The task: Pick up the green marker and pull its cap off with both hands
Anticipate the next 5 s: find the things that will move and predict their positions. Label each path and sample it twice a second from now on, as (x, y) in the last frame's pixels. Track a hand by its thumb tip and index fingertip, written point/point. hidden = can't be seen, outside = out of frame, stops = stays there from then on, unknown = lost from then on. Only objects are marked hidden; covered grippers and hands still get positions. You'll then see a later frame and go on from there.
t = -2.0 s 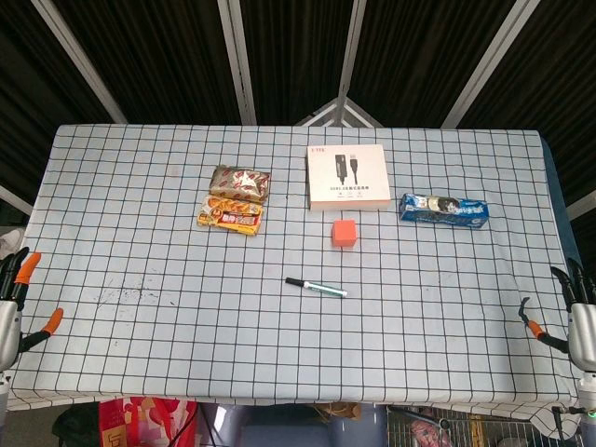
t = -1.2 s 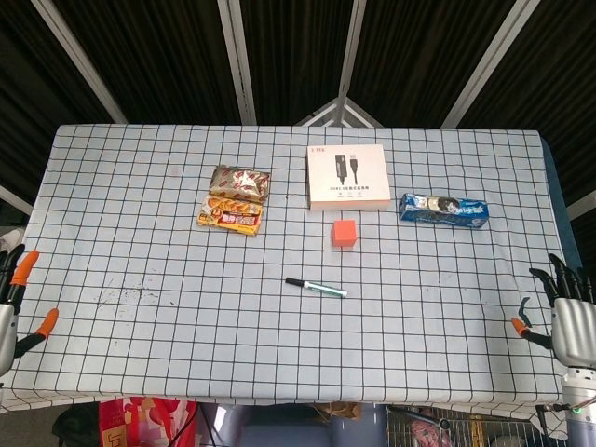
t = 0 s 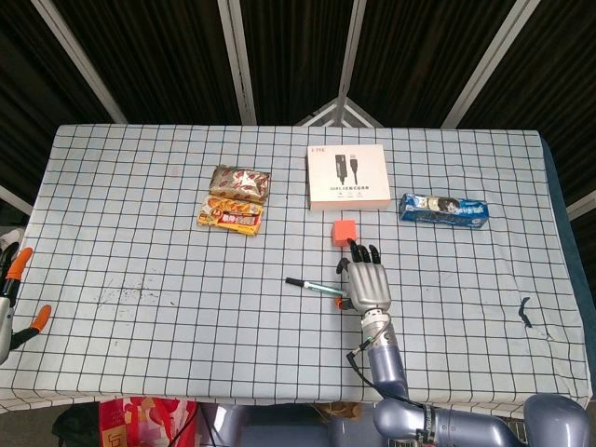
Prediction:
green marker: (321, 289) (321, 289) (322, 283) (323, 286) (324, 288) (322, 287) (321, 289) (320, 286) (323, 286) (307, 300) (268, 313)
black marker cap: (294, 281) (294, 281) (295, 277) (296, 280) (297, 281) (296, 279) (294, 281) (292, 278) (292, 282) (274, 298) (234, 316)
orange cube: (344, 233) (344, 232) (344, 232) (334, 226) (318, 218) stops
left robot hand: (48, 306)/(30, 249) (51, 305)/(34, 248) (51, 305)/(34, 249) (54, 306)/(40, 250) (54, 306)/(39, 250) (54, 306)/(37, 250) (50, 306)/(34, 250) (50, 305)/(34, 249) (91, 305)/(83, 254) (162, 308)/(167, 274) (205, 309)/(210, 279)
right robot hand: (337, 299)/(338, 272) (331, 297)/(334, 277) (332, 291)/(335, 281) (337, 294)/(339, 284) (338, 295)/(340, 286) (337, 295)/(339, 286) (336, 297)/(338, 288) (334, 294)/(337, 285) (340, 294)/(342, 283) (327, 305)/(329, 295) (290, 315)/(290, 304)

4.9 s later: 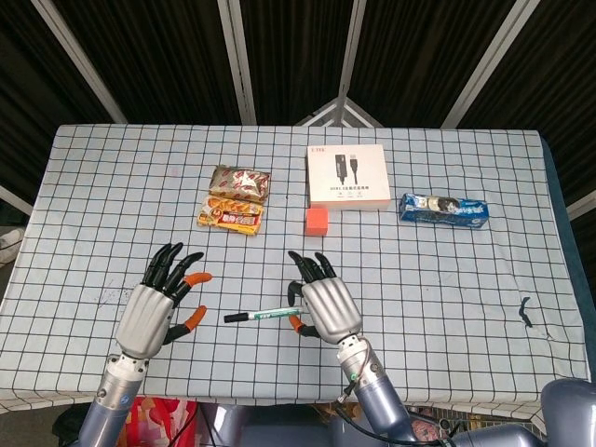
green marker: (269, 314) (264, 307) (260, 305) (258, 305) (259, 305) (258, 305) (258, 305) (260, 305) (280, 298) (310, 292) (313, 297)
black marker cap: (236, 318) (230, 310) (224, 306) (223, 307) (223, 308) (223, 309) (222, 309) (218, 308) (187, 308) (163, 304) (188, 297)
left robot hand: (204, 307)/(210, 277) (207, 314)/(214, 287) (214, 315)/(219, 295) (220, 314)/(223, 299) (221, 314)/(222, 301) (221, 314)/(221, 303) (220, 314)/(220, 304) (216, 313)/(216, 304) (184, 314)/(183, 304) (162, 309)/(160, 300) (187, 302)/(186, 293)
right robot hand: (292, 317)/(292, 305) (286, 311)/(286, 300) (281, 309)/(281, 299) (279, 310)/(280, 299) (280, 309)/(281, 299) (279, 309)/(280, 299) (278, 309)/(279, 299) (281, 308)/(282, 298) (301, 303)/(302, 293) (329, 299)/(331, 290) (331, 303)/(332, 294)

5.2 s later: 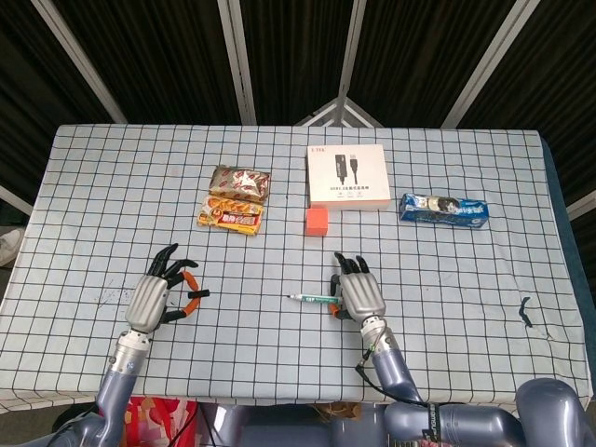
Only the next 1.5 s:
black marker cap: (198, 294) (200, 294) (207, 304) (205, 312)
left robot hand: (197, 299)/(197, 290) (198, 299)/(198, 290) (200, 299)/(204, 274) (173, 293)/(167, 238)
right robot hand: (332, 305)/(332, 295) (333, 314)/(330, 273) (342, 308)/(340, 264) (386, 297)/(387, 250)

